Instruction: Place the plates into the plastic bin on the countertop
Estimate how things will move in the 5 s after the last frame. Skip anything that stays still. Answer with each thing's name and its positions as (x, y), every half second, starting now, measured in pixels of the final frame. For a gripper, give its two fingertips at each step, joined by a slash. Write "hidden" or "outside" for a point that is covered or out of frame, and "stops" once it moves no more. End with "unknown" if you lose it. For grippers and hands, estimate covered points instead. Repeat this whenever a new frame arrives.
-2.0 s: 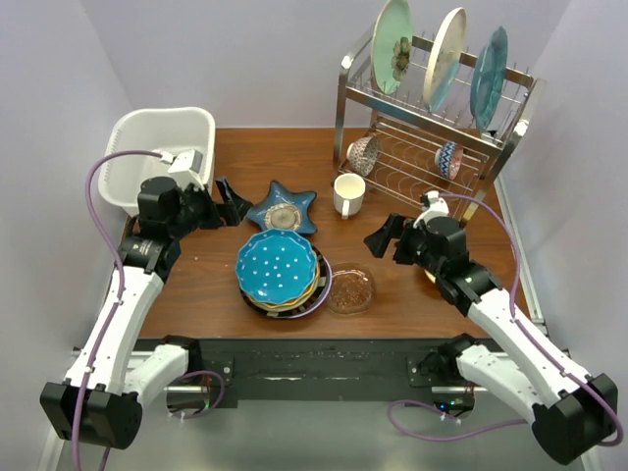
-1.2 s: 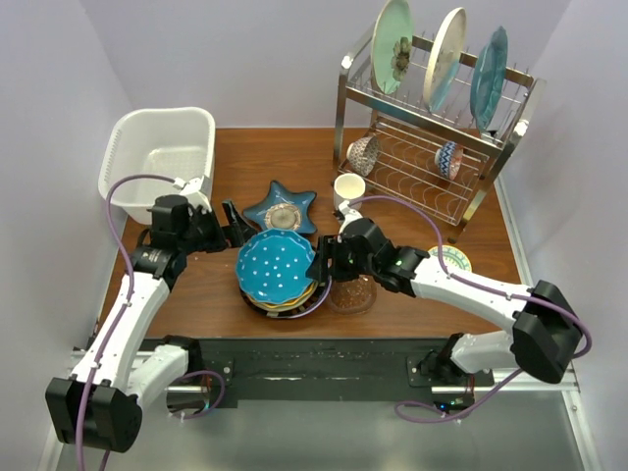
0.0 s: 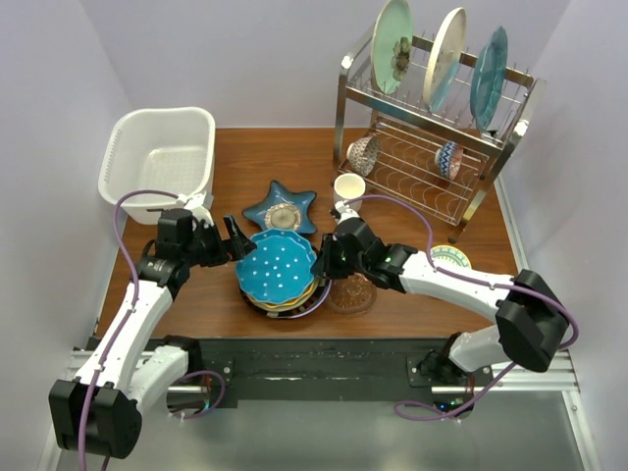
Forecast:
robot's left gripper: (229, 252)/(255, 246) (230, 255)/(250, 250) (233, 257)/(248, 253) (234, 257)/(249, 253) (234, 259)/(249, 255) (235, 260)/(250, 256) (242, 255)/(255, 252) (249, 252)/(260, 250) (250, 271)/(259, 269) (250, 272)/(256, 271) (249, 260)/(253, 259)
robot's right gripper: (312, 269)/(317, 269) (310, 267)/(311, 267) (313, 261)/(313, 261) (313, 261)/(313, 261) (308, 261)/(308, 261) (306, 262)/(306, 262) (309, 262)/(309, 262) (314, 263)/(314, 263) stops

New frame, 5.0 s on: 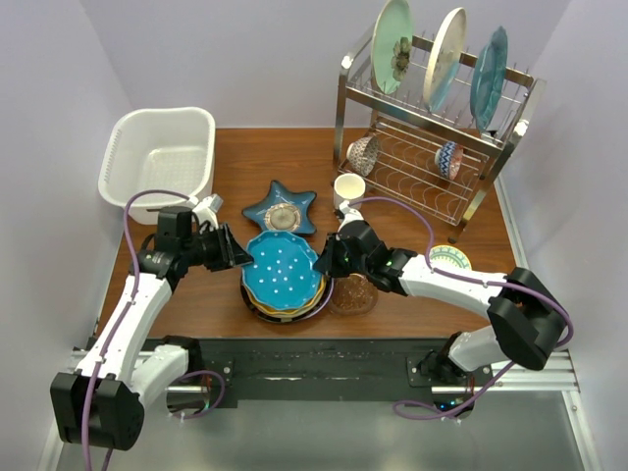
blue polka-dot plate: (282, 270) (280, 272) (280, 273) (280, 274) (280, 274) (280, 270) (278, 262) (275, 243) (269, 214) (253, 182) (232, 160)
robot's left gripper: (249, 260)/(254, 259) (248, 261)/(255, 260) (250, 260)/(260, 258) (252, 266)/(254, 266) (251, 266)/(255, 265) (250, 259)/(254, 258) (248, 253)/(252, 252) (247, 240)/(252, 239) (239, 209)/(243, 207) (224, 179)/(229, 177) (201, 162)/(206, 159)
robot's right gripper: (314, 266)/(317, 266) (313, 268)/(316, 268) (313, 270)/(315, 270) (312, 270)/(314, 270) (303, 272)/(316, 271) (300, 264)/(321, 260) (310, 257)/(335, 252) (311, 262)/(337, 257) (310, 266)/(338, 260) (308, 271)/(337, 265) (306, 273)/(335, 267)

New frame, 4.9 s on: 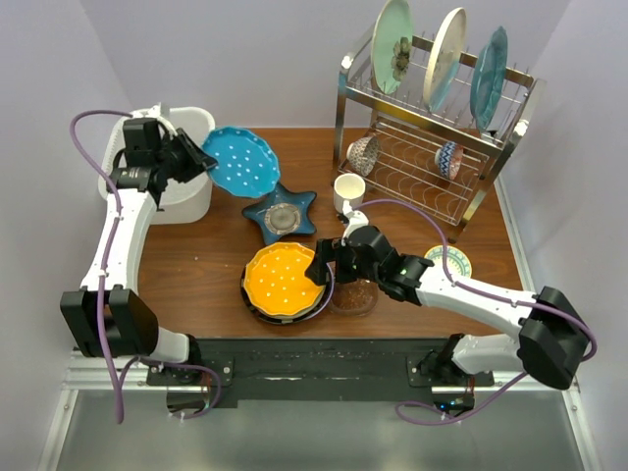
blue polka-dot plate: (240, 162) (206, 156) (183, 155) (168, 156) (165, 157) (170, 158) (172, 162) (172, 173) (172, 181) stops
robot's left gripper: (210, 164)/(215, 161) (179, 164)/(183, 160) (150, 164)/(153, 159) (143, 166)/(146, 161) (139, 166)/(142, 161) (147, 167)/(151, 162) (150, 167)/(154, 163) (146, 169)/(156, 160) (144, 166)/(155, 156) (163, 152)/(176, 143) (174, 154)/(194, 144)

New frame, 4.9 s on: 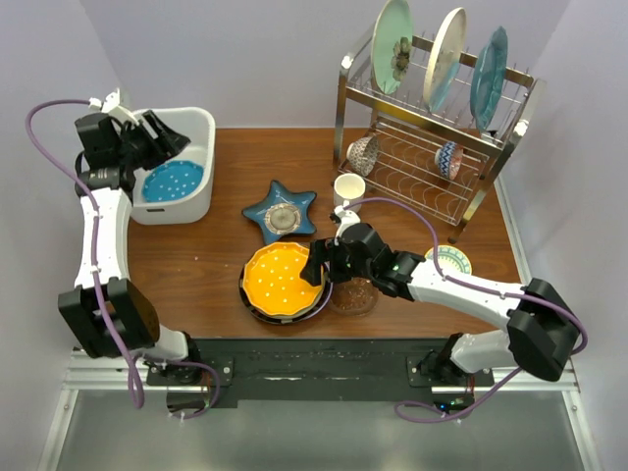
robot's left gripper: (171, 149)/(188, 139) (205, 192)/(226, 185) (220, 242)/(239, 234) (222, 255)/(241, 247) (224, 257)/(243, 249) (225, 260)/(244, 251) (226, 261)/(244, 252) (227, 261)/(245, 253) (230, 261)/(247, 253) (250, 266)/(266, 262) (249, 269)/(266, 265)
robot's right gripper: (302, 274)/(330, 267) (303, 274)/(330, 268) (307, 276)/(324, 273) (307, 276)/(319, 274) (311, 276)/(321, 274) (315, 277)/(326, 275) (318, 279)/(321, 278) (319, 278)/(321, 277) (327, 275)/(329, 275) stops

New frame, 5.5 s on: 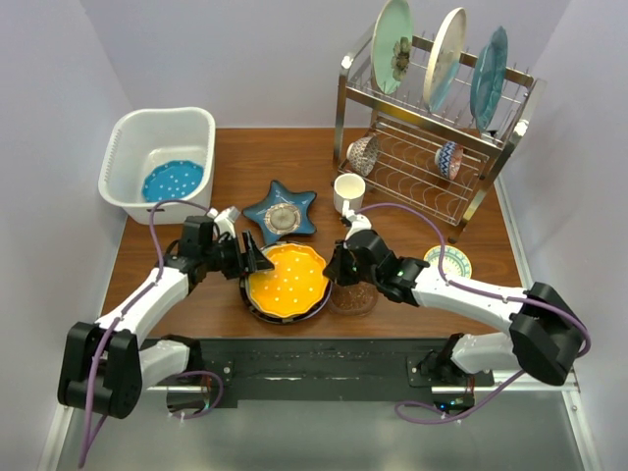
yellow polka-dot plate: (289, 281) (293, 279) (298, 280) (304, 280) (303, 284) (301, 289) (300, 291) (300, 291) (301, 287) (302, 282) (302, 268)
robot's left gripper: (257, 271)/(273, 267) (263, 273)/(277, 269) (267, 275)/(279, 270) (273, 273)/(282, 268) (275, 279)/(284, 273) (274, 284)/(280, 281) (273, 286)/(276, 285) (273, 286)/(276, 285) (274, 284)/(277, 283) (276, 277)/(279, 276) (276, 265)/(280, 264)
robot's right gripper: (325, 272)/(327, 271) (329, 268)/(331, 268) (333, 267)/(335, 267) (340, 270)/(341, 269) (337, 274)/(339, 274) (336, 278)/(338, 278) (336, 279)/(338, 278) (330, 277)/(343, 275) (323, 277)/(349, 273) (325, 274)/(352, 269) (326, 275)/(354, 269)

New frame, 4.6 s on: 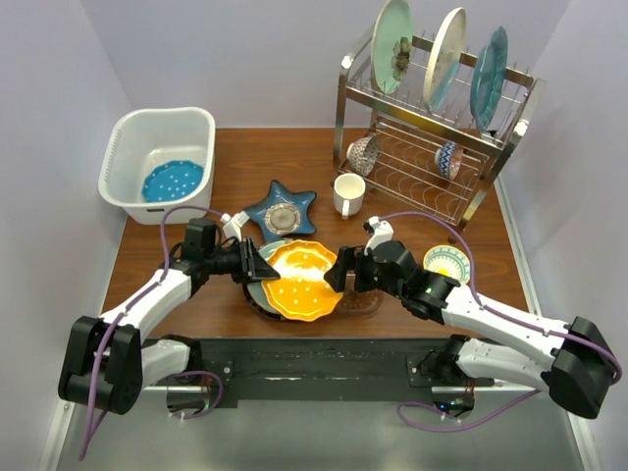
yellow polka-dot plate: (302, 281) (302, 263) (300, 240) (279, 216) (269, 203) (246, 186) (222, 169) (199, 158) (179, 159) (163, 166) (162, 172)
robot's left gripper: (276, 276)/(279, 275) (277, 259)/(280, 258) (272, 236)/(276, 234) (252, 216)/(255, 214) (242, 204)/(246, 202) (225, 190)/(228, 187) (195, 178)/(198, 174) (172, 174)/(174, 169) (153, 176)/(155, 171) (144, 185)/(146, 179) (142, 189)/(144, 184)

